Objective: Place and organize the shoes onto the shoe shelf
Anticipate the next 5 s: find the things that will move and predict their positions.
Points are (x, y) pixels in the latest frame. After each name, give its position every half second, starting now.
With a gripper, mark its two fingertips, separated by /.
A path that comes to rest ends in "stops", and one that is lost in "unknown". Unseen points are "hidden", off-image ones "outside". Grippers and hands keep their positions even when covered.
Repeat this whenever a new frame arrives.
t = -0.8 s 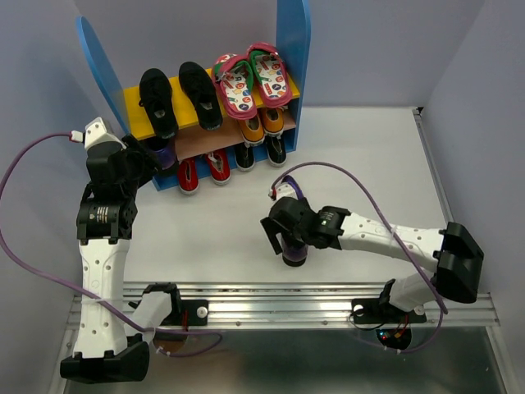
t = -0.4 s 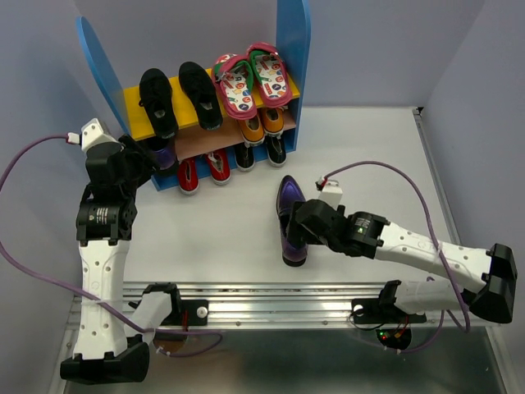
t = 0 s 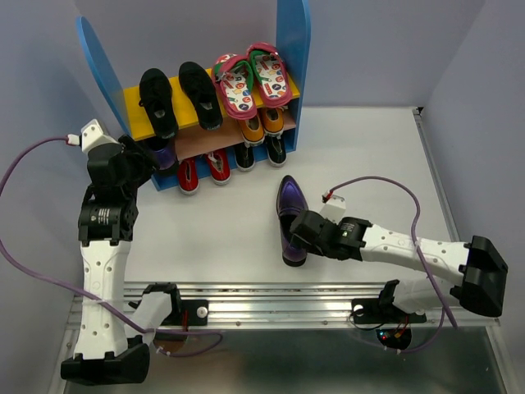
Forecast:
purple loafer: (292, 220) (285, 224) (263, 217) (240, 201) (229, 175) (222, 158) (220, 151) (214, 143) (213, 136) (208, 133) (204, 131)
robot's left gripper: (135, 165)/(150, 154) (136, 166)/(151, 155) (117, 142)/(134, 129) (117, 143)/(134, 131) (117, 144)/(134, 132) (119, 147)/(137, 135) (121, 148)/(138, 136) (124, 150)/(142, 139) (123, 151)/(141, 140) (124, 154)/(141, 143) (124, 157)/(142, 146)
robot's right gripper: (295, 239)/(319, 246) (306, 245)/(306, 245) (290, 231)/(291, 231) (270, 207)/(270, 207) (257, 181)/(257, 181) (248, 164)/(248, 164) (248, 159)/(248, 159) (238, 151)/(238, 151) (235, 145)/(235, 145) (230, 143)/(230, 143) (223, 140)/(223, 140)

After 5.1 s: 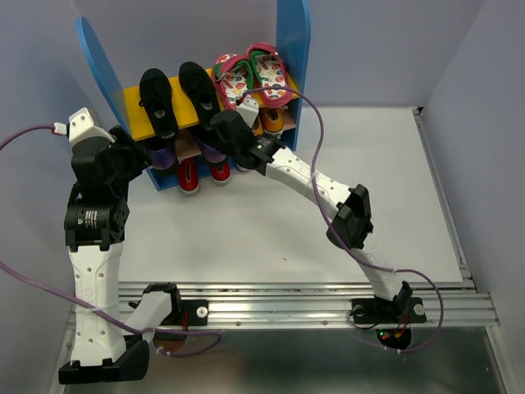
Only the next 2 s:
robot's right gripper: (222, 140)/(222, 140) (210, 132)/(216, 134) (203, 134)/(220, 138) (213, 140)/(230, 144) (264, 151)/(294, 155)

